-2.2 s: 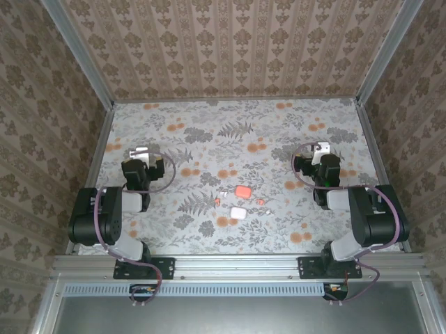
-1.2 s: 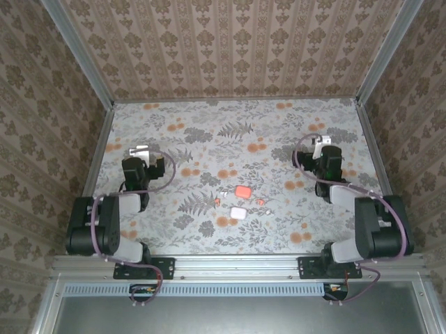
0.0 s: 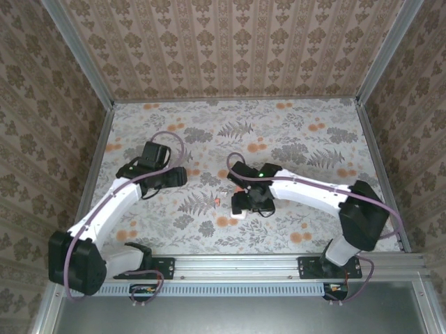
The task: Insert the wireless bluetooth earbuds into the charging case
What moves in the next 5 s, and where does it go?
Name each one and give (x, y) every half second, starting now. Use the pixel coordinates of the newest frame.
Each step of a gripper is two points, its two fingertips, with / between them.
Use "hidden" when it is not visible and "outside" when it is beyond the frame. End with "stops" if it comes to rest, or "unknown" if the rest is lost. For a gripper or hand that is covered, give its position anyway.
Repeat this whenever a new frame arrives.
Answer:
white charging case: (238, 213) (238, 213) (238, 213) (239, 212) (231, 192) (220, 173) (211, 175) (208, 179) (208, 178) (211, 177) (219, 179)
robot's left gripper: (163, 179)/(181, 177) (162, 192)/(180, 189) (164, 193)/(182, 190) (166, 191)/(184, 189) (182, 178)/(194, 184) (201, 181)/(210, 194) (204, 178)/(213, 191) (204, 175)/(212, 185) (206, 177)/(211, 182) (207, 176)/(211, 180) (218, 176)/(220, 180)
robot's right gripper: (239, 210)/(260, 208) (230, 213)/(251, 211) (231, 215)/(249, 213) (232, 214)/(247, 212) (227, 187)/(239, 188) (215, 172)/(224, 173) (207, 178)/(215, 177) (203, 181)/(211, 181) (202, 180)/(212, 179) (222, 176)/(236, 167) (240, 186)/(249, 169)

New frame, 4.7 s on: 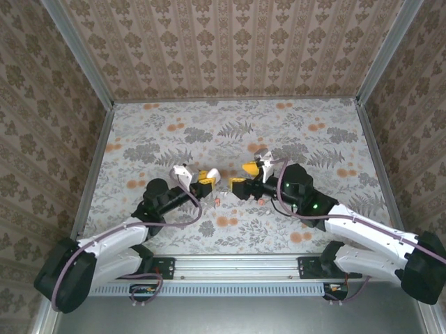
white charging case: (213, 177) (224, 180) (228, 183) (231, 186) (237, 191) (242, 198) (237, 201) (234, 199) (238, 196) stops
robot's left gripper: (211, 175)/(214, 178) (222, 178)/(224, 182) (227, 179)/(228, 184) (230, 184)/(230, 189) (229, 179)/(231, 197) (229, 191)/(230, 209) (231, 193)/(232, 209) (232, 198)/(232, 206) (233, 197)/(234, 201) (236, 193)/(237, 197) (236, 190)/(236, 203)
robot's right gripper: (230, 179)/(242, 167) (244, 191)/(251, 173) (237, 193)/(238, 177) (235, 190)/(234, 184) (245, 192)/(245, 188) (247, 200)/(247, 195) (242, 202)/(241, 197) (239, 202)/(238, 197) (247, 199)/(247, 186) (244, 199)/(244, 187) (244, 196)/(244, 191)

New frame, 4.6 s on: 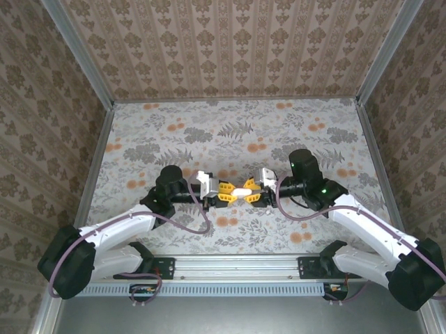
white charging case: (241, 193) (240, 194) (239, 196) (238, 198) (237, 195) (237, 193) (226, 185) (209, 172) (187, 168) (173, 166) (172, 166)
robot's left gripper: (237, 193)/(237, 197) (235, 191)/(236, 204) (235, 194)/(235, 206) (235, 198)/(235, 203) (235, 197)/(235, 202) (234, 196)/(235, 200) (230, 191)/(231, 196) (210, 177)/(213, 180) (180, 172)/(184, 174) (173, 172)/(177, 173) (171, 172)/(175, 173)
robot's right gripper: (244, 198)/(243, 189) (245, 195)/(244, 191) (241, 203)/(241, 198) (241, 202)/(240, 195) (239, 199)/(238, 187) (240, 189)/(241, 177) (241, 185)/(243, 171) (244, 166)/(255, 162) (222, 187)/(235, 189) (216, 197)/(229, 200) (215, 193)/(227, 197)

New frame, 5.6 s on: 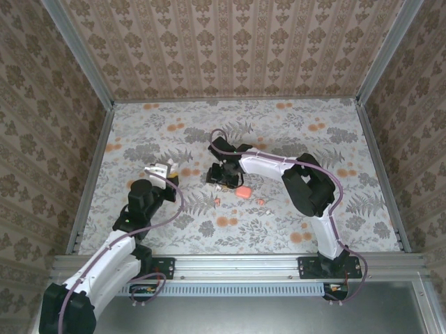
white charging case: (171, 166) (171, 166) (171, 166) (172, 166) (174, 167) (186, 171) (213, 178) (221, 179) stops
white earbud: (218, 188) (218, 188) (218, 188) (218, 188) (218, 188) hidden hidden (227, 175) (224, 174) (222, 177) (220, 178)
robot's left gripper: (171, 172)/(175, 173) (170, 172)/(174, 173) (170, 172)/(174, 173) (170, 172)/(174, 173) (171, 173)/(175, 174) (183, 175)/(186, 176) (211, 182)/(213, 185) (220, 184)/(221, 187) stops
robot's right gripper: (211, 182)/(223, 185) (212, 178)/(223, 179) (214, 185)/(224, 186) (215, 187)/(223, 187) (215, 186)/(221, 186) (223, 181)/(229, 182) (231, 173)/(237, 172) (229, 172)/(234, 170) (225, 173)/(230, 171) (221, 178)/(226, 175) (220, 180)/(224, 177)

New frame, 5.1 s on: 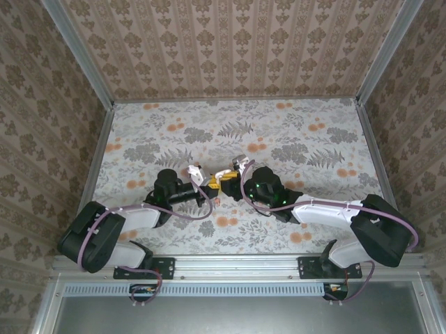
white earbud: (220, 178) (220, 178) (221, 179) (233, 180) hidden hidden hidden (269, 188) stops
robot's right gripper: (219, 180)/(224, 177) (220, 180)/(223, 177) (220, 178)/(224, 176) (234, 179)/(238, 176) (265, 184)/(269, 183) (267, 189)/(271, 188) (272, 190)/(277, 190) (273, 189)/(281, 189) (270, 181)/(280, 182) (267, 184)/(277, 186) (267, 185)/(275, 186)

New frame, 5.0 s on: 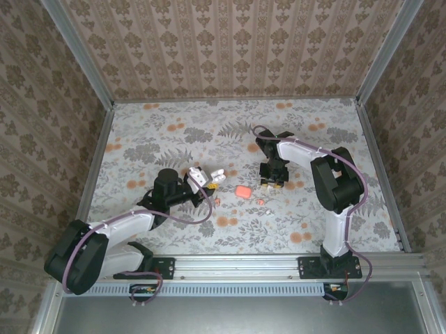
white charging case: (217, 177) (217, 177) (222, 180) (232, 177) (241, 175) (241, 172) stops
white earbud: (269, 188) (270, 188) hidden hidden (251, 169) (244, 171) (241, 172) stops
robot's left gripper: (215, 181)/(217, 184) (215, 181)/(217, 184) (218, 183)/(220, 187) (234, 185)/(235, 189) (239, 179)/(241, 182) (240, 176)/(242, 179) stops
robot's right gripper: (267, 185)/(275, 186) (268, 187)/(273, 187) (268, 185)/(273, 186) (262, 173)/(267, 173) (251, 168)/(255, 166) (244, 169)/(248, 168) (241, 170)/(245, 168) stops

